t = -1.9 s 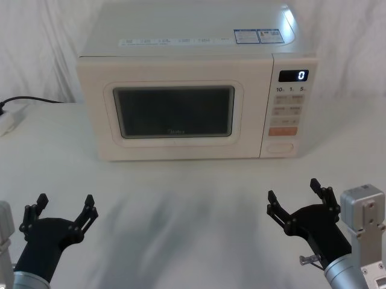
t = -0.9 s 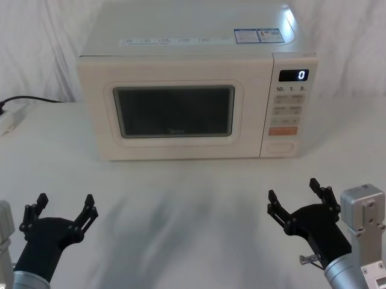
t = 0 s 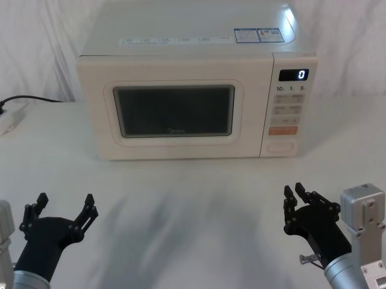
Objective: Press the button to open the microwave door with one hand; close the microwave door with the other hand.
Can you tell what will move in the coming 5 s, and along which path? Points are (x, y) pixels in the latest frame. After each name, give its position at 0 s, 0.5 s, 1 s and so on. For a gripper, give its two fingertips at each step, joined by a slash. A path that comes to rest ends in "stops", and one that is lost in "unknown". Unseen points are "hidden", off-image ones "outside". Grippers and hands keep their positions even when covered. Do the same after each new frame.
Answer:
cream microwave door with window: (176, 108) (176, 108) (176, 108) (176, 108) (176, 108) (176, 108) (176, 108) (176, 108) (176, 107) (176, 107) (166, 130)
right gripper: (287, 188)/(298, 185) (290, 185)/(295, 184) (290, 176)/(295, 175) (286, 165)/(291, 164) (283, 155)/(287, 154) (282, 150)/(286, 149) (282, 146)/(286, 146) (282, 145)/(286, 145) (281, 144)/(285, 143) stops

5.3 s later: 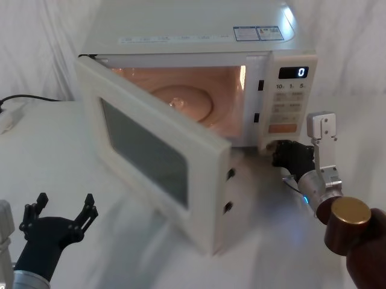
cream microwave door with window: (156, 153) (138, 164) (125, 170) stops
left gripper: (43, 195)/(90, 196) (43, 195)/(90, 196) (43, 194)/(90, 196) (43, 195)/(90, 196) (43, 194)/(90, 196) (46, 194)/(87, 196) (53, 194)/(80, 195) (59, 195)/(73, 196) (54, 190)/(59, 190) (48, 173)/(54, 173) (64, 157)/(70, 158)
right gripper: (279, 141)/(283, 141) (281, 144)/(286, 144) (285, 148)/(289, 147) (289, 164)/(293, 163) (290, 171)/(294, 171) stops

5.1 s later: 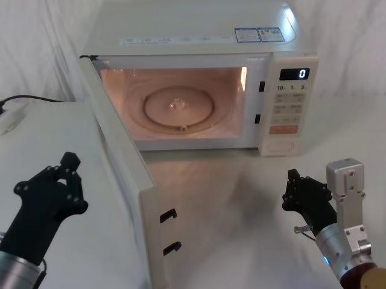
cream microwave door with window: (125, 170) (128, 169) (132, 168) (142, 161) (154, 153) (165, 144) (173, 134) (177, 125) (179, 118) (179, 113) (179, 111)
left gripper: (68, 154)/(74, 155) (88, 145)/(94, 147) (108, 137)/(114, 138) (125, 129)/(131, 131) (142, 122)/(148, 123) (158, 115)/(164, 116) (168, 103)/(173, 104) (177, 93)/(183, 93) (185, 88)/(190, 89) (188, 82)/(193, 83) (190, 80)/(194, 80)

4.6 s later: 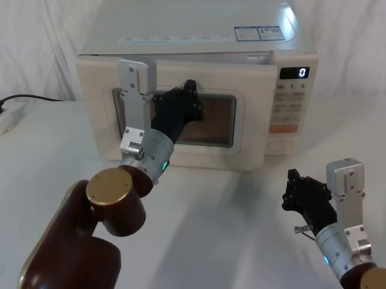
left gripper: (189, 81)/(194, 82) (190, 79)/(195, 80) (188, 75)/(193, 76) (187, 74)/(192, 74) (188, 73)/(193, 74) (190, 74)/(195, 74) (191, 73)/(196, 74) (192, 77)/(197, 77) (174, 98)/(179, 99) (144, 129)/(149, 129) (113, 160)/(119, 160)

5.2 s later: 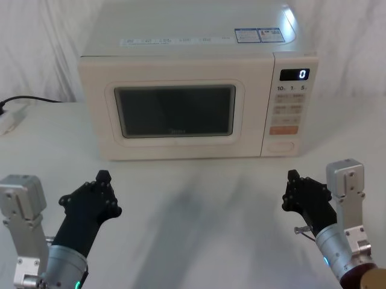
left gripper: (101, 172)/(107, 172) (102, 173)/(107, 173) (102, 174)/(107, 174) (102, 174)/(107, 174) (102, 174)/(108, 174) (101, 173)/(109, 174) (93, 171)/(118, 172) (87, 171)/(125, 172) stops
right gripper: (290, 172)/(294, 172) (287, 172)/(296, 170) (284, 172)/(299, 169) (279, 173)/(303, 167) (272, 175)/(310, 166) stops

